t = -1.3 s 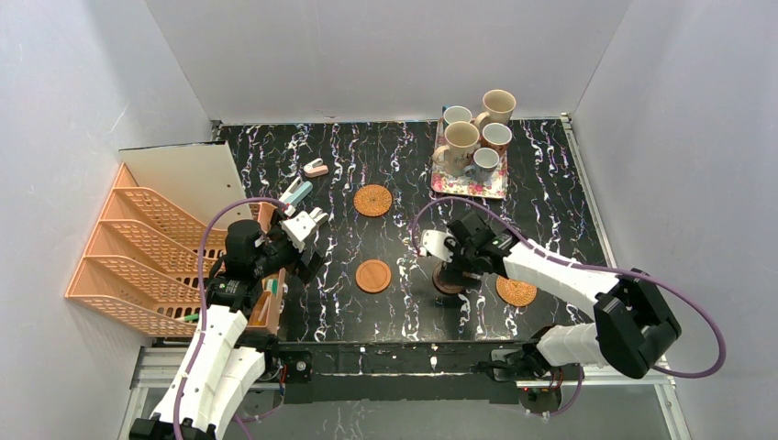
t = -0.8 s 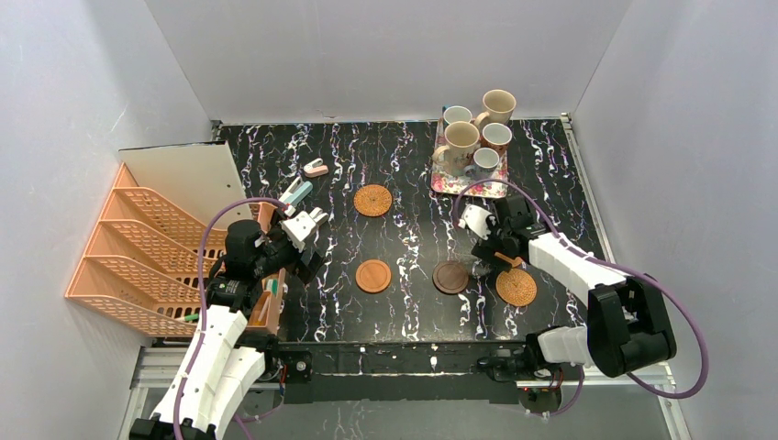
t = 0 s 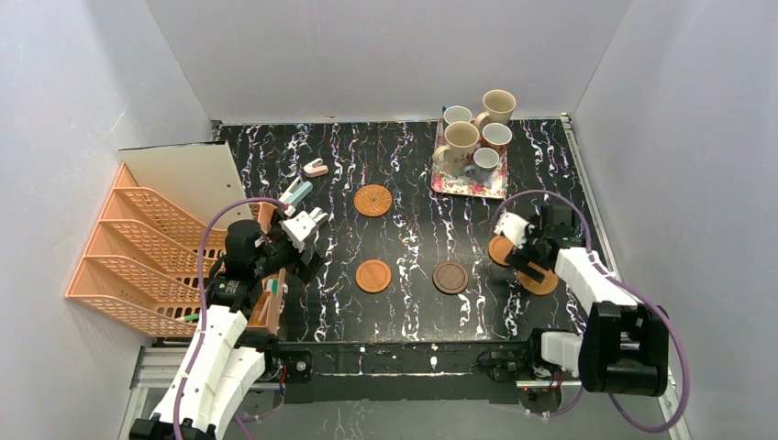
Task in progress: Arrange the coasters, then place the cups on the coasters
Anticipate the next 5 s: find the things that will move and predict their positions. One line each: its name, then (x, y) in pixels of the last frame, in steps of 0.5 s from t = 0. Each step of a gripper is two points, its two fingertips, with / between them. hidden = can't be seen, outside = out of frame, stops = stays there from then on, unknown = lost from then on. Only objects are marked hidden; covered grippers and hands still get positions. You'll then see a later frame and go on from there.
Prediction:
light wooden coaster: (373, 276) (373, 276) (373, 276) (373, 276) (373, 276) (373, 276) (373, 277) (369, 279) (358, 281) stops
dark wooden coaster: (451, 277) (451, 277) (451, 277) (451, 277) (451, 277) (451, 277) (450, 278) (450, 278) (450, 278) (439, 279) (420, 281)
woven rattan coaster: (537, 276) hidden hidden hidden hidden (526, 220) stops
robot's left gripper: (304, 230)/(329, 257) (304, 230)/(329, 257) (304, 230)/(329, 258) (304, 231)/(329, 258) (311, 210)/(334, 237) (344, 220)/(363, 250) (356, 239)/(370, 271) (353, 245)/(364, 278) (338, 254)/(350, 287) (331, 246)/(348, 279) (319, 235)/(343, 265)
robot's right gripper: (534, 271)/(551, 243) (550, 229)/(571, 204) (524, 214)/(545, 190) (483, 251)/(498, 221) (452, 284)/(459, 252) (443, 279)/(450, 247) (447, 277)/(456, 245) (452, 276)/(461, 244) (444, 278)/(452, 247) (423, 287)/(426, 254) (407, 282)/(410, 249)

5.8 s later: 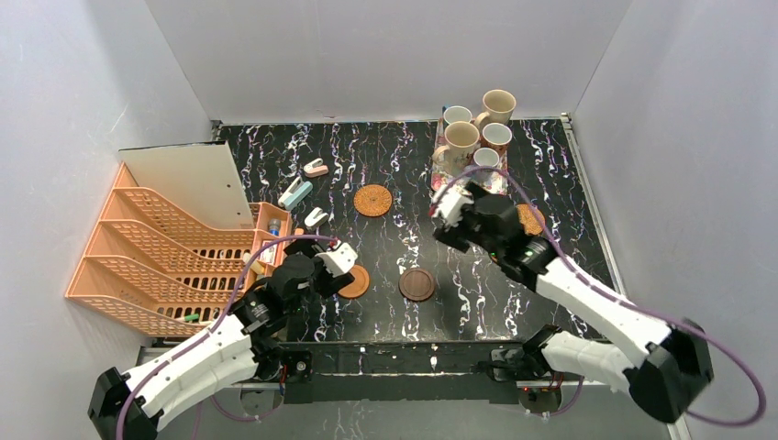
woven rattan coaster: (526, 220) hidden (526, 220) (526, 220) (526, 220) (526, 220) (526, 220) (525, 219) (505, 228) (480, 232) (457, 231)
light wooden coaster: (506, 250) (506, 250) (510, 253) (497, 271) (488, 276) stops
robot's right gripper: (450, 228)/(471, 197) (507, 248)/(531, 224) (497, 259)/(514, 230) (482, 283)/(490, 251) (477, 288)/(484, 255) (480, 291)/(487, 258) (501, 246)/(522, 219) (529, 216)/(558, 199) (510, 223)/(537, 204) (470, 237)/(490, 211) (457, 228)/(475, 203)

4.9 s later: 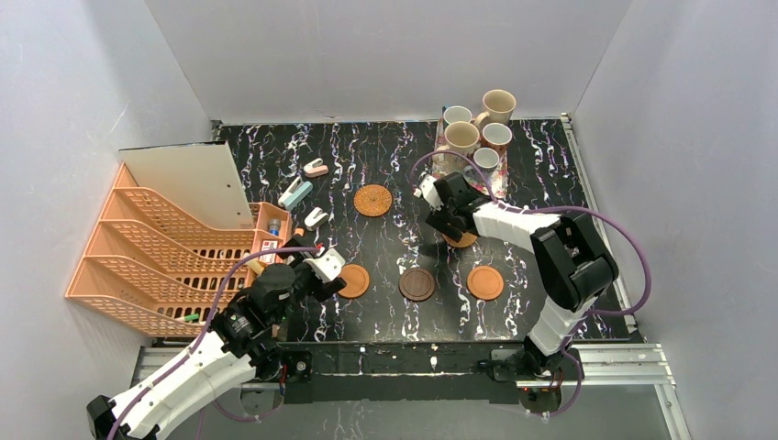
robot's left gripper: (308, 239)/(335, 268) (308, 239)/(336, 268) (308, 240)/(336, 268) (316, 235)/(340, 264) (347, 187)/(371, 214) (342, 164)/(369, 184) (345, 179)/(371, 197) (348, 181)/(375, 199) (349, 183)/(376, 200) (342, 192)/(370, 208) (350, 194)/(377, 212)
robot's right gripper: (458, 228)/(476, 203) (450, 228)/(467, 202) (446, 226)/(464, 201) (448, 191)/(475, 166) (449, 208)/(478, 186) (455, 211)/(484, 189) (454, 210)/(483, 188) (453, 210)/(482, 187) (451, 210)/(479, 188) (449, 211)/(477, 188) (443, 215)/(470, 191)

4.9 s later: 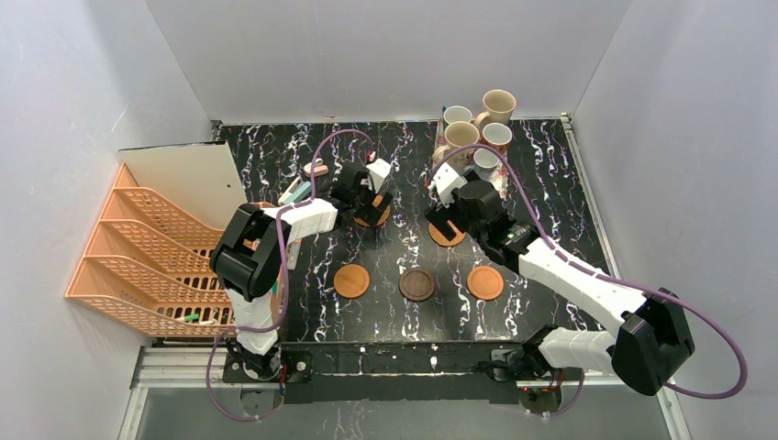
woven rattan coaster: (372, 212) (371, 212) (371, 212) (371, 212) (374, 217) (377, 223) (379, 228) stops
robot's left gripper: (349, 194)/(376, 212) (354, 197)/(381, 214) (346, 192)/(375, 207) (344, 192)/(372, 207) (352, 196)/(378, 213) (357, 202)/(380, 223) (359, 207)/(382, 228) (360, 208)/(383, 229) (360, 207)/(383, 228) (357, 201)/(382, 221) (345, 206)/(366, 234)

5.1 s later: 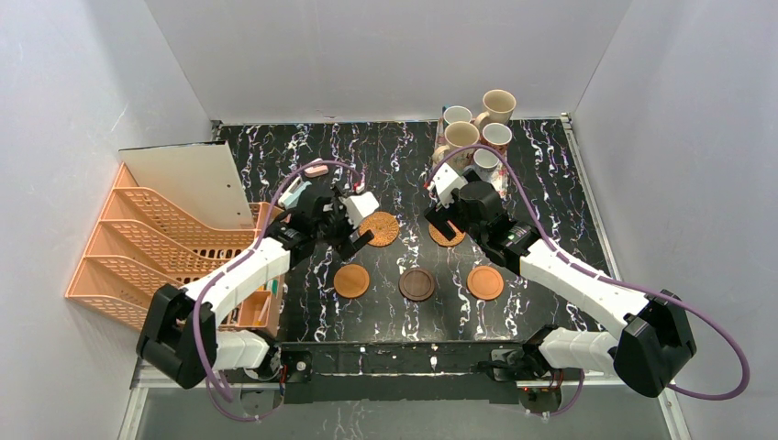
robot's left gripper: (341, 213)/(361, 243) (330, 245)/(346, 276) (333, 249)/(348, 280) (333, 254)/(346, 286) (330, 259)/(342, 292) (331, 241)/(348, 273) (306, 226)/(333, 254) (289, 230)/(321, 253) (292, 237)/(323, 260) stops
robot's right gripper: (442, 215)/(469, 191) (442, 215)/(469, 191) (442, 215)/(469, 191) (442, 215)/(469, 191) (442, 215)/(469, 191) (444, 214)/(471, 190) (471, 185)/(507, 171) (470, 142)/(506, 137) (463, 142)/(496, 140) (461, 156)/(493, 155) (464, 161)/(496, 159)

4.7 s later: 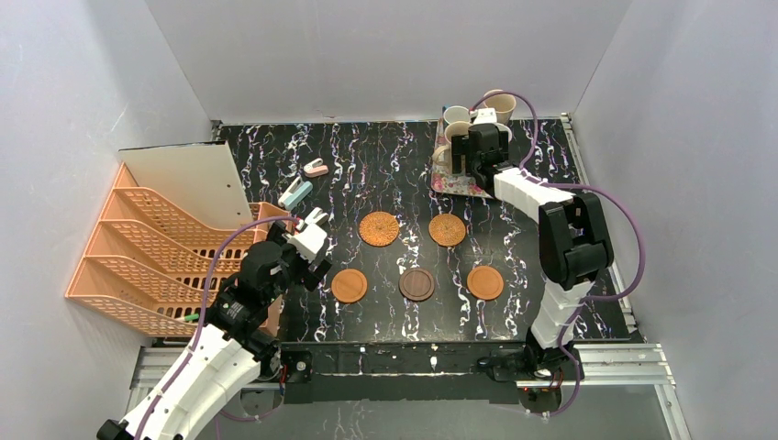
robot's right gripper: (462, 161)/(494, 159) (464, 161)/(496, 159) (464, 163)/(495, 160) (463, 170)/(494, 166) (465, 166)/(497, 161) (454, 162)/(485, 154) (424, 140)/(455, 131) (432, 147)/(460, 136) (451, 149)/(481, 140) (459, 147)/(491, 144) (451, 157)/(482, 153)

